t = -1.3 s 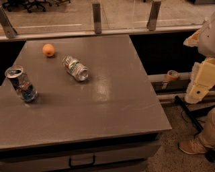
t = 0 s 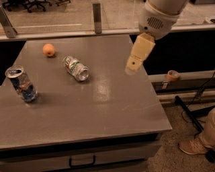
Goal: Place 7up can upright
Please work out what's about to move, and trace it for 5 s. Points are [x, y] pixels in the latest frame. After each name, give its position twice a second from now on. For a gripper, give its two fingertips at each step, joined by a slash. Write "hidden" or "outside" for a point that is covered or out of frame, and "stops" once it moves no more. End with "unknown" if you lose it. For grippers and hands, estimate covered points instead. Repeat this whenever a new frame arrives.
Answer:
silver and green 7up can: [75, 69] [75, 69] [75, 69] [75, 69] [75, 69] [75, 69] [75, 69] [76, 68] [75, 66] [73, 57] [64, 51]
robot gripper with yellow fingers: [129, 73]/[148, 36] [117, 71]/[139, 38] [105, 69]/[129, 39] [80, 68]/[112, 43] [62, 67]/[100, 46] [53, 68]/[93, 49] [54, 70]/[92, 52] [64, 72]/[86, 59] [67, 71]/[82, 59] [63, 61]/[77, 49] [53, 54]/[64, 43]

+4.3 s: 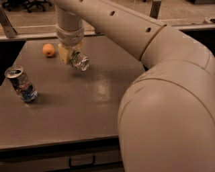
silver and green 7up can: [75, 58] [67, 53] [71, 47] [79, 43] [79, 44] [76, 46] [74, 50] [72, 55] [72, 59] [72, 63] [73, 66]
robot gripper with yellow fingers: [66, 63]/[81, 52] [56, 57]/[68, 45] [60, 50]/[70, 38] [70, 45]/[78, 33] [69, 47]/[77, 34] [67, 50]/[74, 36] [66, 54]/[72, 40] [65, 59]/[71, 44] [65, 64]/[71, 49] [65, 67]/[71, 53] [65, 70]/[72, 56]

